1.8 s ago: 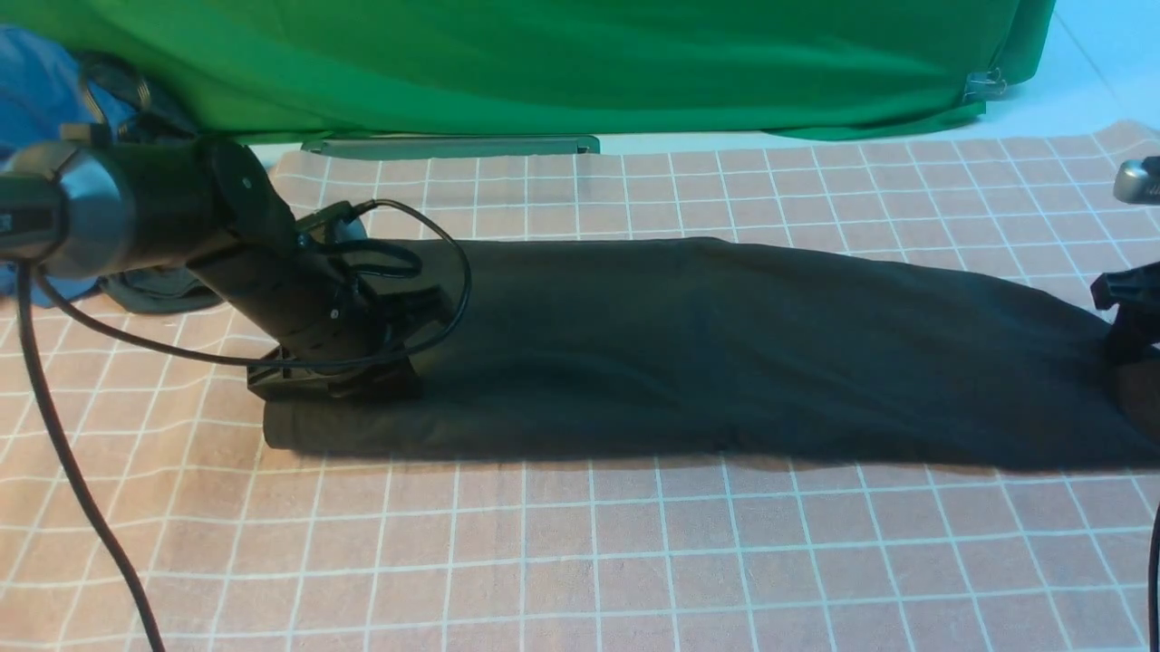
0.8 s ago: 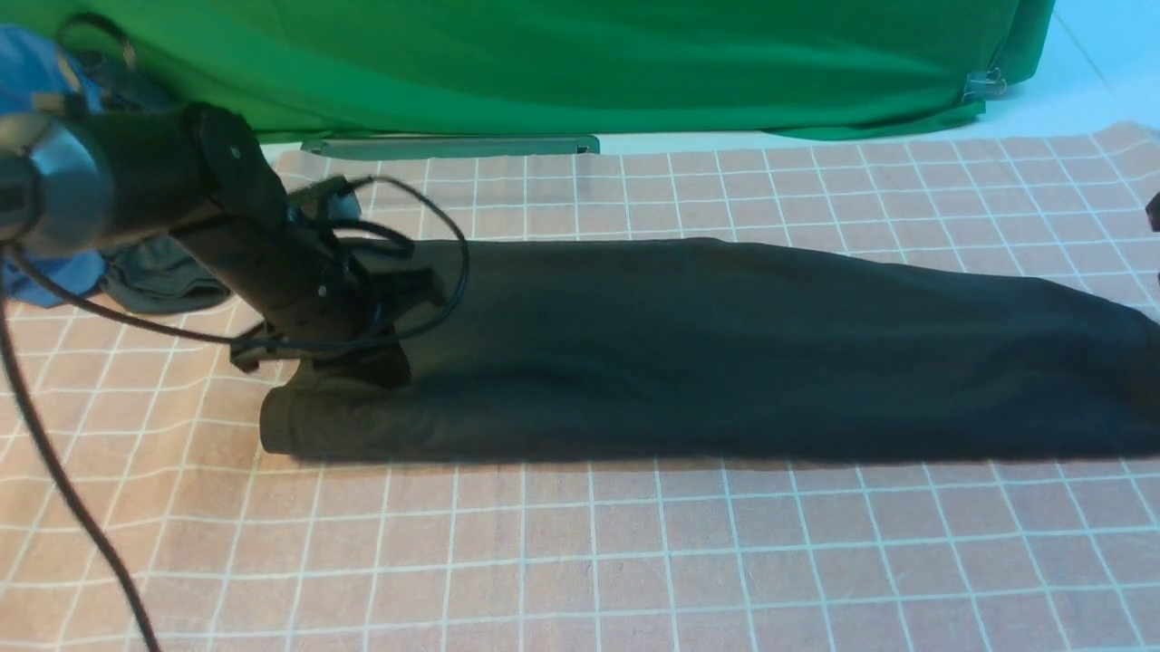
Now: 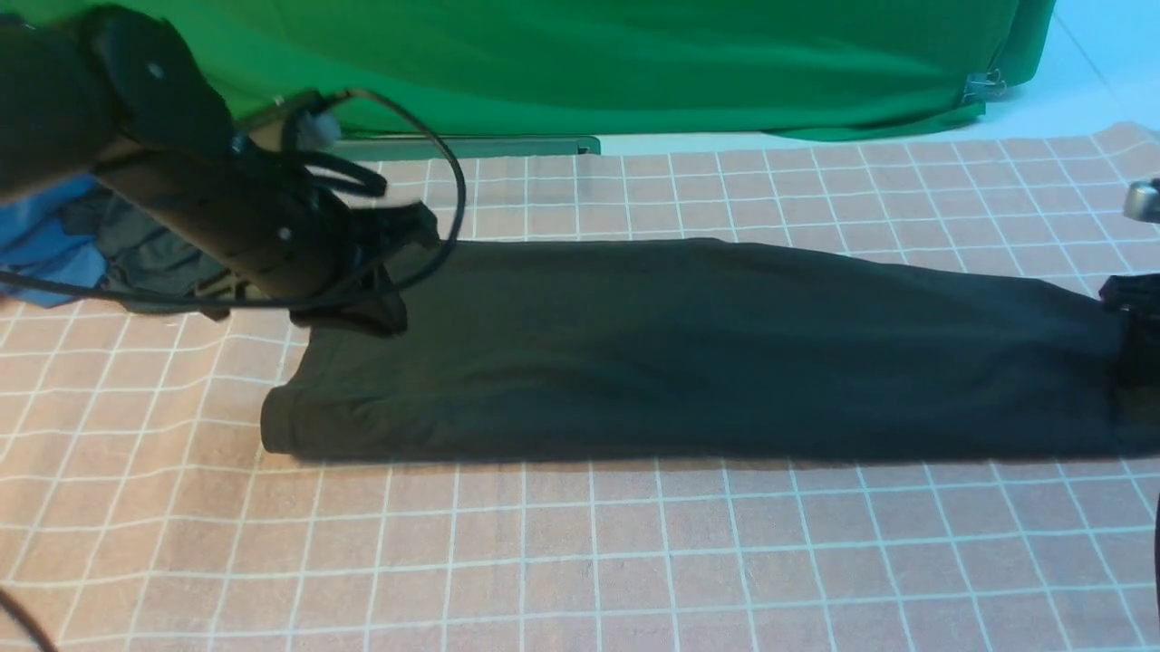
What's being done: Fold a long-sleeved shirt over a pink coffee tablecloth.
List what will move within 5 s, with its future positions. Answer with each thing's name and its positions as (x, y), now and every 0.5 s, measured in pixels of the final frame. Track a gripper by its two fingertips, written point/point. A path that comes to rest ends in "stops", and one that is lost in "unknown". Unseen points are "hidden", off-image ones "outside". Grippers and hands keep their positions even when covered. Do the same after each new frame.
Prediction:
dark long-sleeved shirt: (710, 353) (761, 351) (734, 333) (647, 335) (608, 351) (604, 352) (604, 351) (593, 361) (593, 362) (596, 364) (609, 373)
robot's left gripper: (393, 318)/(395, 318) (329, 249)/(331, 248) (280, 234)/(282, 233) (310, 237)/(312, 236) (310, 237)/(312, 236) (312, 266)/(314, 265) (311, 276)/(313, 275) (310, 259)/(313, 259) (360, 283)/(362, 283) (495, 378)/(497, 377) (450, 436)/(452, 435)
robot's right gripper: (1129, 382)/outside outside (1028, 92)/(1046, 95) (592, 144)/(608, 147) (445, 262)/(461, 265) (400, 277)/(453, 281) (559, 343)/(563, 342) (505, 418)/(509, 416) (711, 277)/(716, 276) (709, 397)/(713, 396) (786, 439)/(791, 437)

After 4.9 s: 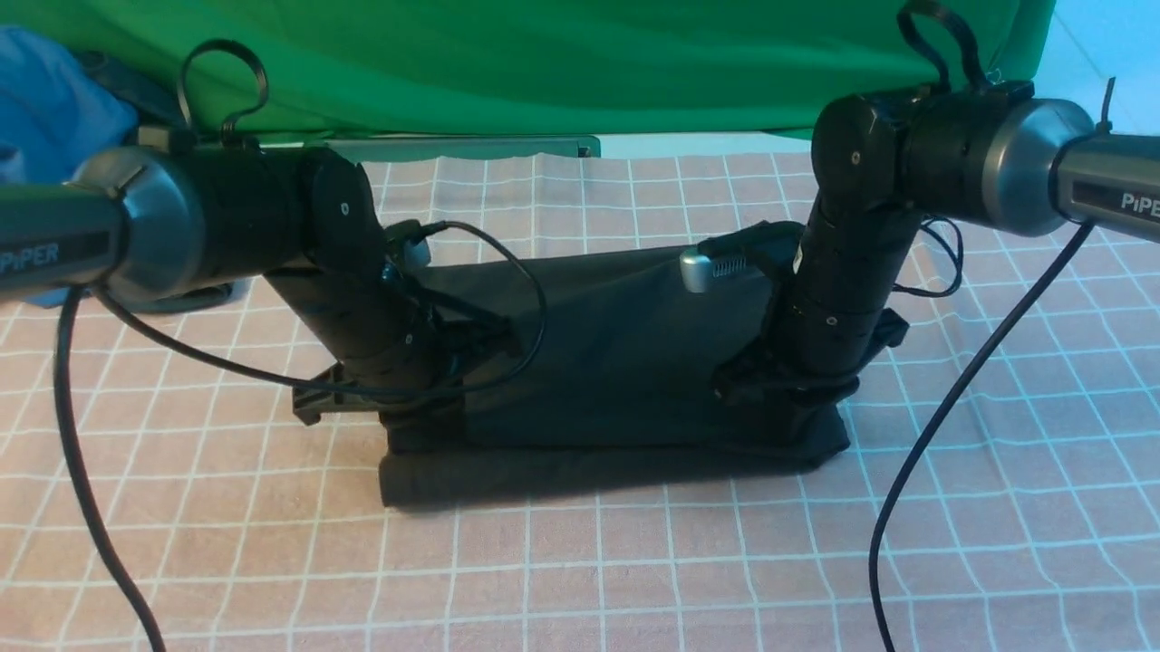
robot's left gripper: (456, 430)/(457, 429) (458, 383)/(460, 382) (486, 464)/(488, 464) (423, 433)/(425, 433) (332, 428)/(335, 428) (368, 511)/(435, 498) (407, 517)/(409, 517) (324, 508)/(327, 508) (249, 415)/(252, 414) (104, 484)/(106, 484) (95, 484)/(96, 483)
robot's right gripper: (779, 437)/(783, 435) (822, 381)/(827, 379) (848, 448)/(853, 447) (908, 380)/(913, 378) (975, 251)/(981, 249) (958, 246)/(964, 243) (956, 246)/(963, 243) (1025, 238)/(1035, 234) outside outside outside

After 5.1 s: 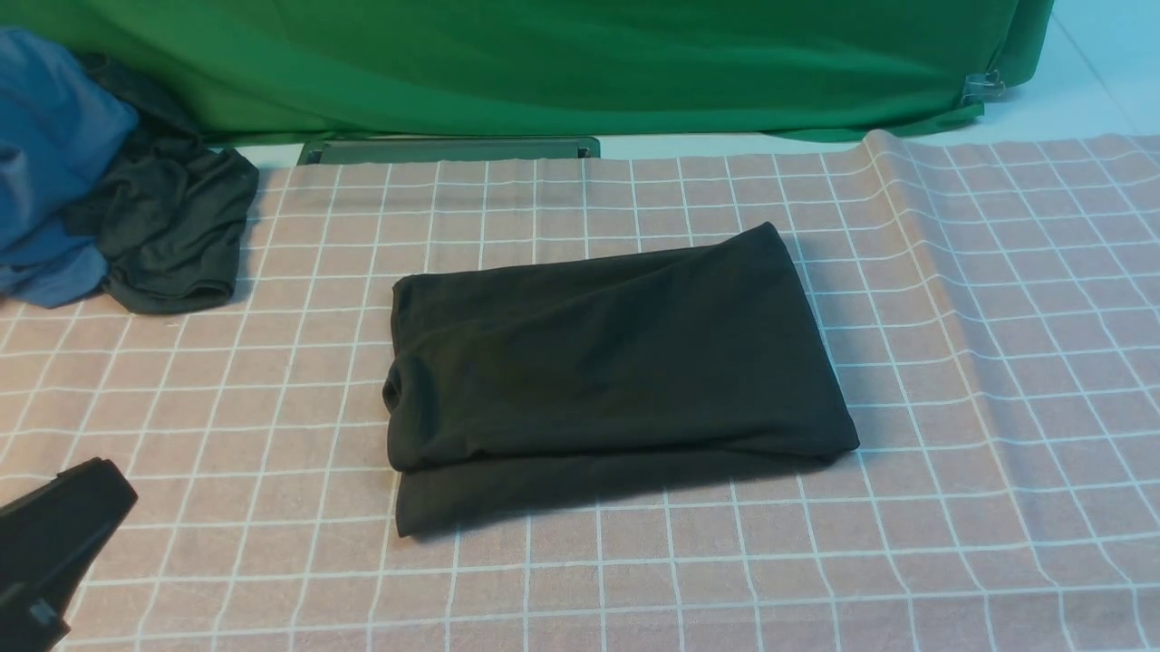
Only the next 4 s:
robot's left gripper: (95, 484)/(96, 483) (95, 484)/(96, 483) (84, 464)/(86, 464) (74, 558)/(76, 558) stops

